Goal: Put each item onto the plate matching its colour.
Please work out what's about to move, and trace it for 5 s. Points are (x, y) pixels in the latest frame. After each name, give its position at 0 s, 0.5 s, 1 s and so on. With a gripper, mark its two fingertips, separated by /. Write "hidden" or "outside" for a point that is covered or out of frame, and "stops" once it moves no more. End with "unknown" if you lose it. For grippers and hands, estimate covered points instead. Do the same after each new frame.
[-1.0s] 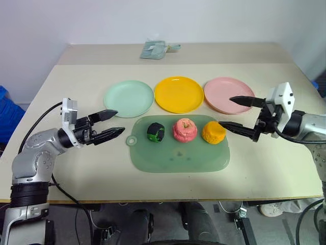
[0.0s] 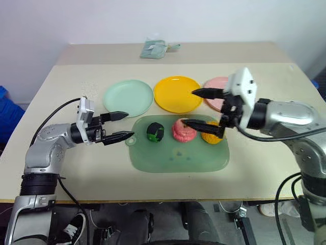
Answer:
green and black ball: (156, 132) (156, 132) (156, 132) (156, 132) (156, 132) (156, 133) (153, 123) (146, 97) (121, 91) (119, 100) (116, 100)
left gripper: (129, 114)/(134, 133) (143, 115)/(150, 134) (148, 120)/(159, 138) (149, 123)/(161, 138) (152, 123)/(162, 138) (155, 123)/(164, 138) (152, 114)/(161, 126) (142, 89)/(152, 96) (121, 73)/(134, 77) (134, 84)/(147, 96) (147, 109)/(150, 129)
right gripper: (192, 92)/(181, 120) (172, 89)/(160, 118) (171, 88)/(158, 116) (171, 87)/(158, 115) (172, 86)/(158, 114) (173, 85)/(159, 113) (175, 84)/(160, 112) (176, 84)/(161, 110) (180, 80)/(165, 105) (183, 92)/(170, 116) (188, 105)/(177, 126)

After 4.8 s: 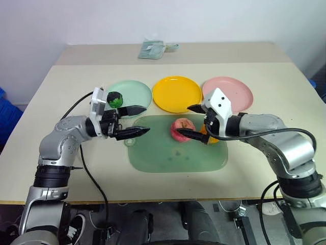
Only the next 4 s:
pink apple: (184, 130) (187, 120) (190, 110) (204, 89) (216, 95) (229, 101) (231, 102) stops
yellow round cake: (214, 132) (214, 132) (214, 132) (214, 132) (214, 132) (214, 132) (208, 123) (188, 100) (174, 94)
left gripper: (147, 108)/(150, 129) (146, 109)/(150, 130) (146, 110)/(149, 130) (145, 108)/(149, 129) (142, 108)/(147, 129) (140, 108)/(145, 129) (139, 105)/(146, 125) (132, 99)/(144, 114) (128, 98)/(143, 112)
right gripper: (187, 108)/(176, 129) (191, 102)/(179, 120) (195, 96)/(183, 112) (210, 79)/(196, 90) (214, 92)/(201, 107) (218, 106)/(205, 123) (212, 112)/(201, 128) (192, 96)/(182, 106) (194, 73)/(180, 84)

